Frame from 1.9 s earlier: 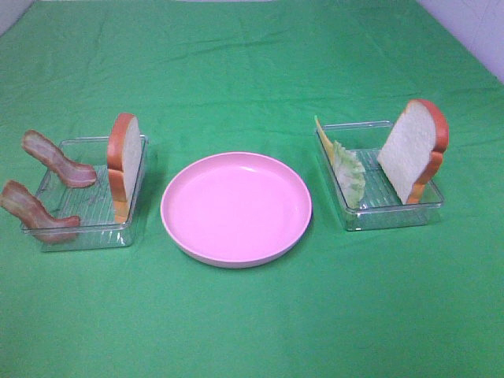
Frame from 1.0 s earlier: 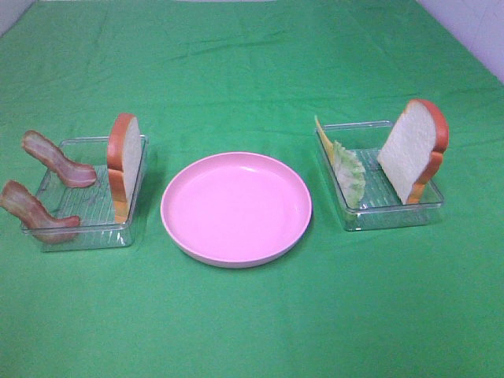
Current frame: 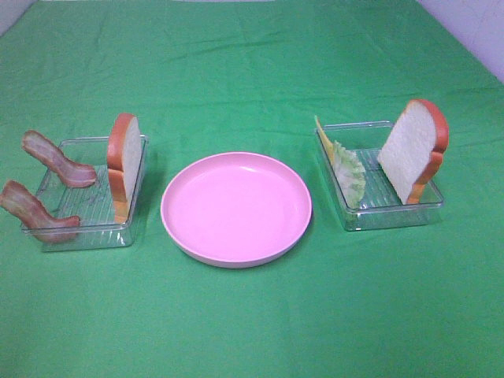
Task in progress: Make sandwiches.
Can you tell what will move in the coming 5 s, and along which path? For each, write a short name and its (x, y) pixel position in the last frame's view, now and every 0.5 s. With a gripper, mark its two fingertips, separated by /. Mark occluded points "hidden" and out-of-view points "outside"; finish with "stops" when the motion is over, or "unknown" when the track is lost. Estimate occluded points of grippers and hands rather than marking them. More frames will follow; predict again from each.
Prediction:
white bread slice: (124, 166) (124, 166) (124, 166) (124, 166) (124, 166) (124, 166) (122, 165) (131, 114) (154, 56) (192, 90) (224, 152)
left gripper: outside outside outside (37, 117)/(104, 111) (60, 131)/(122, 130) (89, 149)/(131, 150) (104, 154)/(126, 155) (109, 100)/(131, 101) (119, 37)/(145, 35) (149, 75)/(173, 70) (182, 148)/(207, 137)

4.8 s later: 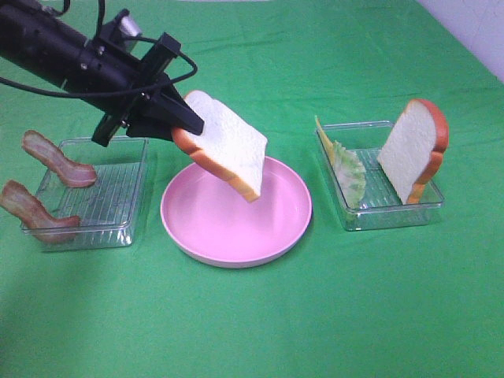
white bread slice: (221, 145) (228, 163) (234, 180) (239, 196) (235, 202) (232, 207) stops
left gripper: (180, 140)/(201, 132) (186, 159)/(217, 145) (192, 177)/(233, 158) (180, 176)/(233, 154) (98, 94)/(164, 86) (20, 18)/(99, 22) outside outside outside outside outside

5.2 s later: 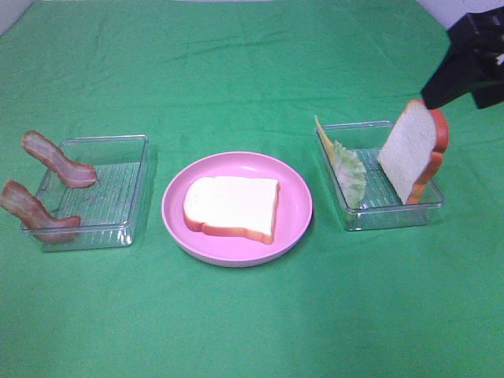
green lettuce leaf: (348, 174) (348, 174) (348, 174) (350, 175) (354, 169) (352, 117) (313, 114) (255, 142) (197, 171) (210, 188) (234, 202)
right gripper: (427, 108)/(480, 108) (356, 131)/(405, 130) (328, 157)/(373, 153) (333, 171)/(361, 164) (347, 166)/(358, 160) (351, 112)/(359, 106) (312, 107)/(321, 102) (253, 136)/(262, 132) (195, 164)/(204, 161) (210, 178)/(232, 177) (238, 190)/(272, 191)

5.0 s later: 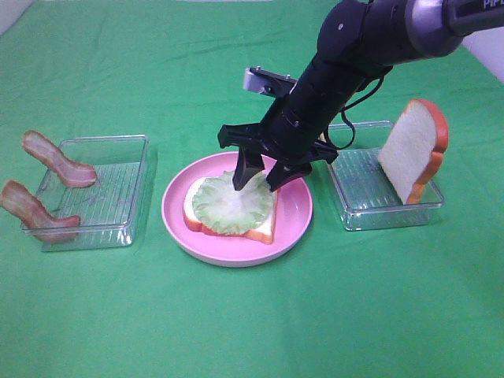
left gripper: outside outside outside outside outside outside outside outside (0, 167)/(35, 165) (0, 177)/(40, 178) (0, 188)/(44, 190)
right gripper: (238, 190)/(272, 191) (308, 201)/(335, 208) (378, 213)/(398, 226) (443, 224)/(457, 243) outside outside outside outside outside outside outside

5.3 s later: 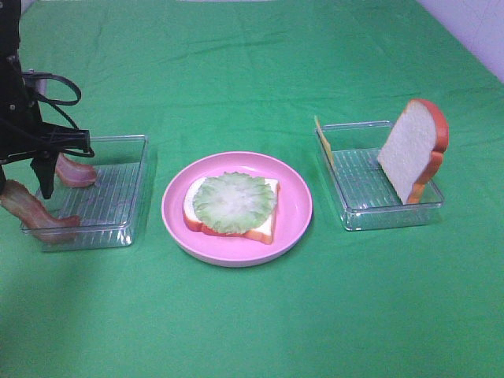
bacon strip: (37, 214) (37, 214) (37, 214) (39, 216) (38, 196) (76, 152) (197, 94) (226, 150) (249, 198) (226, 195) (223, 195)
left gripper: (0, 195)/(47, 198) (0, 195)/(43, 201) (0, 196)/(39, 204) (9, 196)/(32, 205) (21, 176)/(34, 184) (67, 133)/(80, 137) (187, 78)/(198, 75) (208, 137)/(219, 135) (222, 187)/(233, 187) (191, 187)/(217, 185) (139, 148)/(191, 142)

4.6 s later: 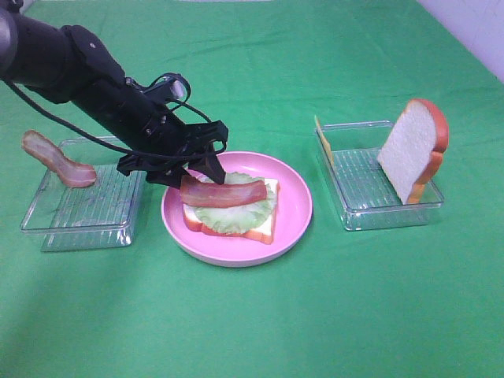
bacon strip: (58, 161) (58, 161) (58, 161) (58, 161) (59, 161) (62, 158) (66, 156) (87, 148) (178, 121) (251, 124) (265, 175)
left gripper: (183, 187)/(222, 183) (128, 139)/(183, 132) (48, 106)/(118, 108) (22, 116)/(74, 117) (2, 126)/(37, 126) (18, 129)/(43, 129) (34, 132)/(49, 133) (66, 129)/(74, 130) (162, 102)/(170, 100) (237, 105)/(245, 102) (244, 156)/(254, 156)

